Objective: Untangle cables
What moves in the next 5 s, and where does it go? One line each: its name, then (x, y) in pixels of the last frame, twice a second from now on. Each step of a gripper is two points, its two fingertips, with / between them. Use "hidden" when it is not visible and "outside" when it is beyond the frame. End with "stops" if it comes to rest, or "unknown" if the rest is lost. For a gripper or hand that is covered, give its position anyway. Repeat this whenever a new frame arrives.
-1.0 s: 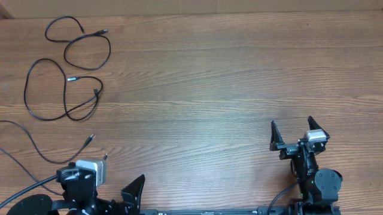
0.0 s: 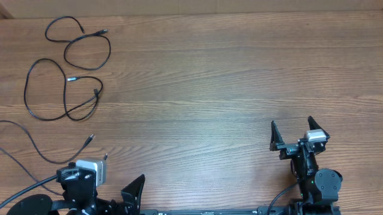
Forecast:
robot's left gripper: (105, 167)/(143, 175) (109, 140)/(145, 151) (122, 120)/(154, 136) (125, 116)/(156, 133) (114, 115)/(148, 127) (106, 117)/(141, 124) (105, 117)/(140, 123) (102, 120)/(135, 122) (99, 128)/(131, 125) stops

